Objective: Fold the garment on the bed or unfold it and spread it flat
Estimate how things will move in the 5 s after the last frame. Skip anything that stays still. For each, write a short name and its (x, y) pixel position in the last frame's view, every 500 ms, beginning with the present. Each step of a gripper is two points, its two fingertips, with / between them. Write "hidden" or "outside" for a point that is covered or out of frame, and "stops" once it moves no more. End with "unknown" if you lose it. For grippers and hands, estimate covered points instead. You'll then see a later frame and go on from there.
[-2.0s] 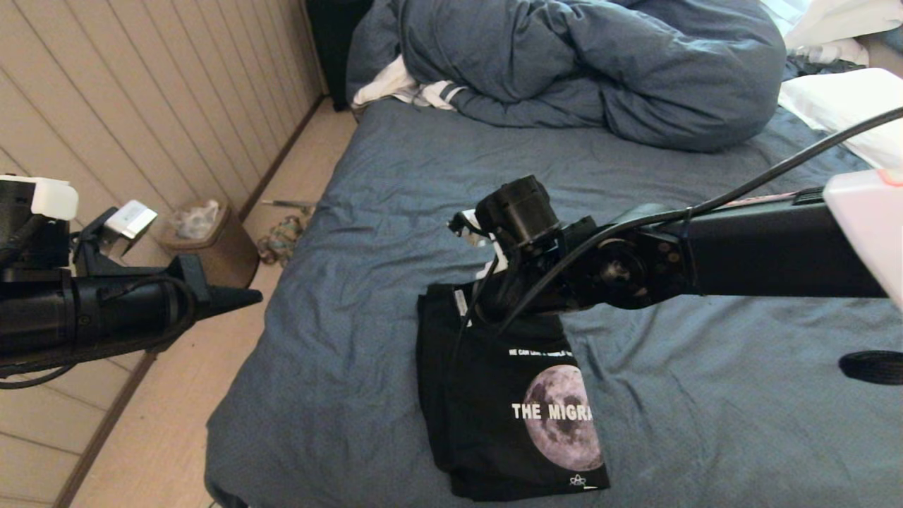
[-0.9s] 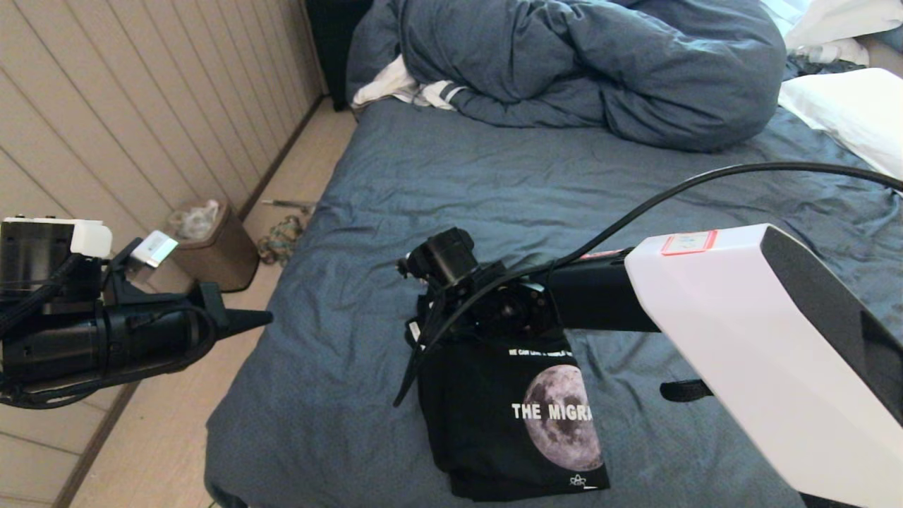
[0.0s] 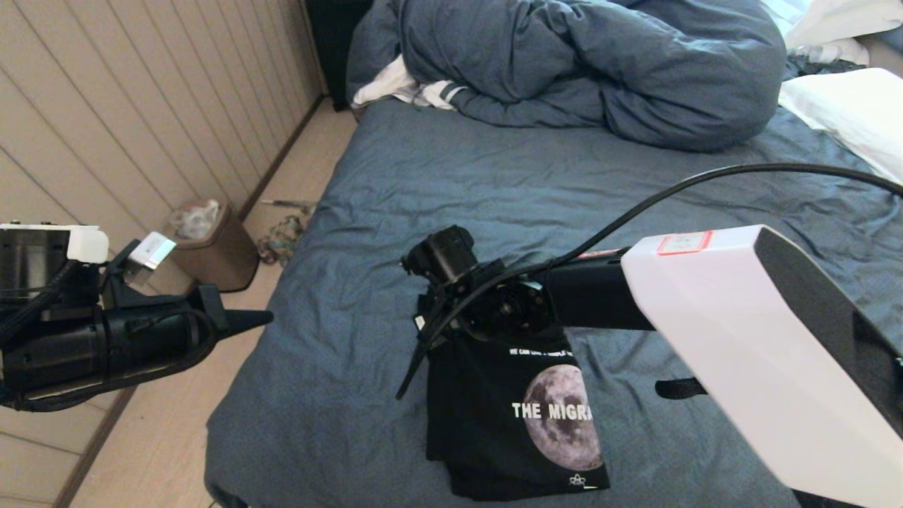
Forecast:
black printed T-shirt: (512, 391) (513, 383) (520, 374) (537, 374) (544, 376) stops
robot's left gripper: (268, 317)/(268, 316) (271, 320)/(271, 319) (280, 328)/(281, 327) (282, 330)/(282, 329) (285, 334)/(286, 334) (288, 337)/(288, 337) (292, 341)/(292, 341) (293, 342)/(294, 341) (314, 369)/(314, 368) (323, 376)/(324, 376) (323, 377)/(324, 376)
robot's right gripper: (437, 315)/(439, 314) (501, 268)/(503, 267) (619, 253)/(621, 253) (688, 278)/(690, 278) (711, 296)/(713, 296) (708, 300)/(712, 300) (705, 295)/(743, 293) (667, 329)/(669, 329) (624, 348)/(629, 347) (591, 346)/(631, 336) (584, 332)/(624, 323)

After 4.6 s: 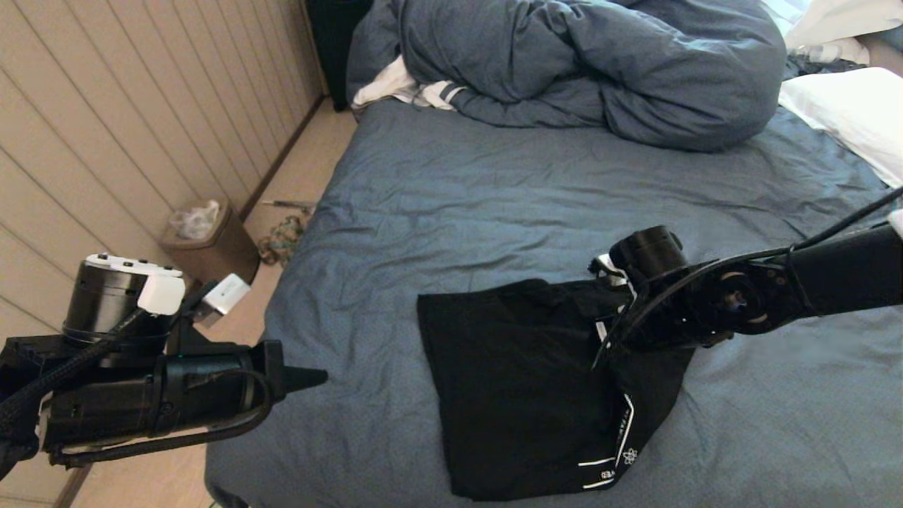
black printed T-shirt: (550, 378) (550, 378) (558, 381) (567, 383) (575, 386) (585, 390) (594, 393) stops
robot's left gripper: (323, 376)/(324, 376) (323, 377)/(323, 377) (324, 378)/(325, 377) (324, 378)/(325, 378) (324, 379)/(325, 378) (324, 379)/(325, 379) (324, 380)/(325, 380) (325, 368)/(326, 367) (340, 302)/(340, 302) (407, 311)/(416, 308) (415, 318)/(454, 310)
robot's right gripper: (587, 343)/(631, 332) (588, 334)/(621, 326) (631, 339)/(633, 339) (693, 361)/(695, 361) (779, 423)/(782, 423) (822, 441)/(825, 441) (805, 461)/(838, 462) (784, 395)/(848, 400) (768, 294)/(770, 295) (726, 241)/(728, 242) (712, 223)/(714, 223)

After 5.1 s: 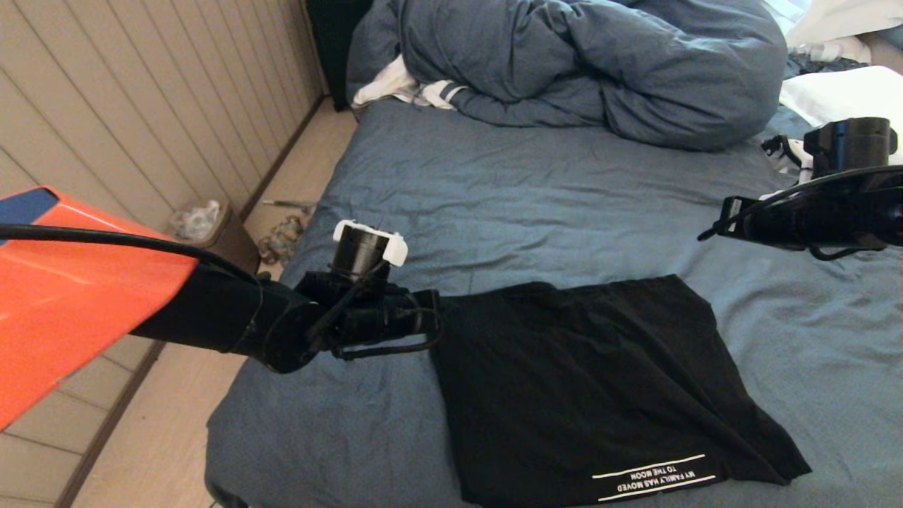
black printed T-shirt: (595, 394) (595, 394) (595, 394) (590, 391) (552, 378) (511, 364) (491, 358) stops
robot's left gripper: (415, 316)/(459, 309) (414, 325)/(465, 323) (435, 338)/(470, 338) (450, 338)/(451, 338) (392, 306)/(393, 306) (357, 302)/(358, 302) (343, 300)/(344, 300) (325, 309)/(354, 311) (300, 326)/(336, 328) (329, 289)/(330, 289) (353, 263)/(354, 263)
robot's right gripper: (711, 226)/(712, 226) (707, 234)/(709, 234) (713, 240)/(715, 240) (720, 240)/(722, 241) (719, 239)/(721, 239) (717, 241)/(719, 241) (716, 244)/(717, 244) (716, 243)/(718, 243) (715, 243)/(717, 243) (684, 252)/(686, 252) (609, 246)/(623, 248)

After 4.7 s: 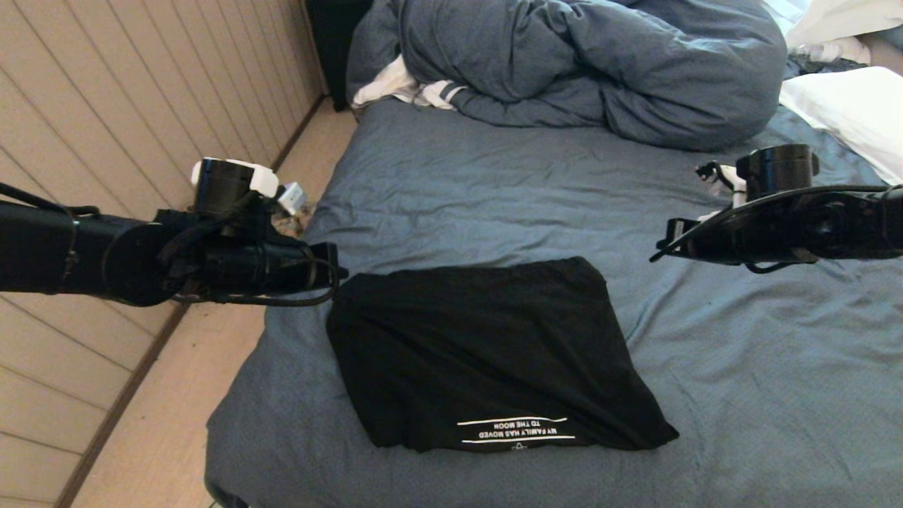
black printed T-shirt: (488, 357) (488, 357) (488, 357) (488, 358) (491, 356) (501, 346) (513, 340) (515, 349) (514, 362) stops
robot's left gripper: (344, 273)/(345, 273) (357, 259)/(357, 258) (357, 269)/(358, 269) (358, 269)/(358, 269) (358, 272)/(358, 272) (348, 274)/(349, 274) (343, 275)/(344, 275) (363, 294)/(364, 293) (381, 308)/(382, 308) (383, 307)/(383, 307) (376, 288)/(385, 287)
robot's right gripper: (655, 246)/(657, 246) (592, 250)/(615, 252) (559, 263)/(597, 265) (564, 267)/(585, 268) (574, 257)/(575, 257) (565, 216)/(567, 216) (610, 185)/(612, 185) (635, 248)/(637, 248) (681, 357)/(683, 356) (687, 404)/(689, 403) (684, 410)/(686, 409)

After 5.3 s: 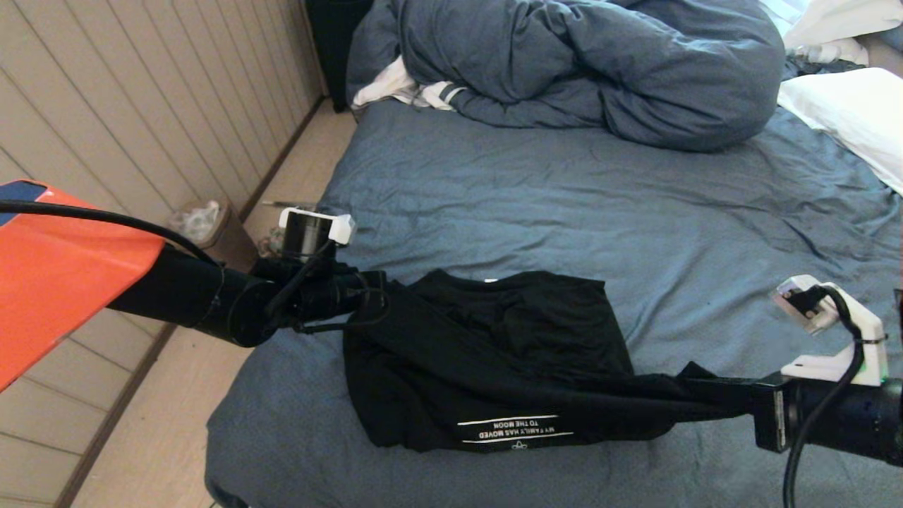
black printed T-shirt: (514, 365) (515, 364) (515, 364) (516, 365) (517, 365) (518, 368) (519, 384) (516, 396) (507, 404) stops
robot's left gripper: (367, 288)/(395, 286) (368, 294)/(411, 291) (383, 302)/(431, 300) (393, 305)/(418, 304) (402, 299)/(403, 299) (386, 310)/(387, 310) (360, 350)/(361, 350) (349, 409)/(350, 409) (358, 494)/(359, 495) outside outside
robot's right gripper: (683, 383)/(684, 383) (694, 378)/(696, 377) (694, 382)/(696, 381) (694, 381)/(696, 381) (695, 379)/(697, 378) (714, 390)/(716, 389) (755, 449)/(757, 449) (767, 500)/(769, 499) outside outside outside

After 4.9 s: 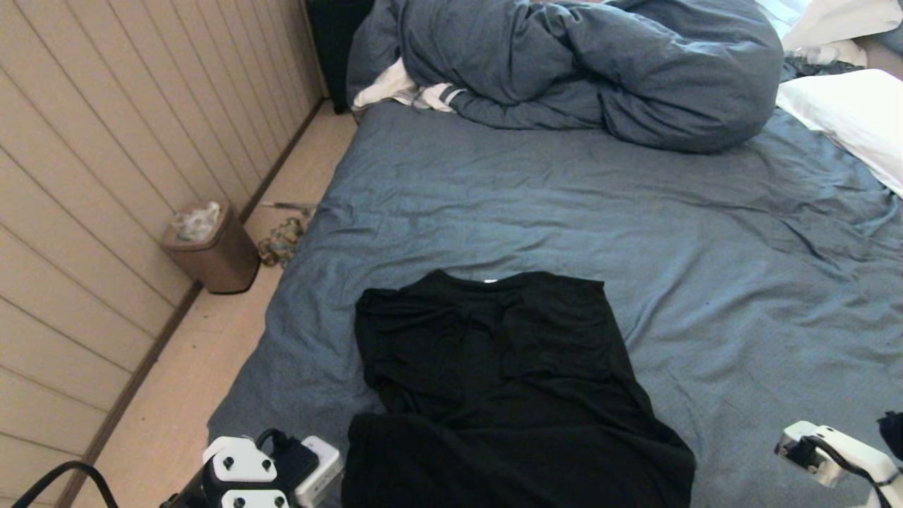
robot's left gripper: outside (341, 398)/(402, 413) (330, 289)/(384, 276) (326, 302)/(363, 293) (338, 320)/(339, 320) (350, 292)/(351, 292) (368, 291)/(369, 291) (348, 293)/(379, 287) (327, 291)/(371, 283) (335, 299)/(384, 290) (338, 300)/(390, 295)
robot's right gripper: outside (701, 472)/(749, 450) (684, 360)/(686, 360) (670, 332)/(672, 332) (666, 319)/(668, 319) (666, 302)/(667, 303) (646, 283)/(648, 284) (611, 274)/(637, 282) (596, 282)/(632, 290) stops

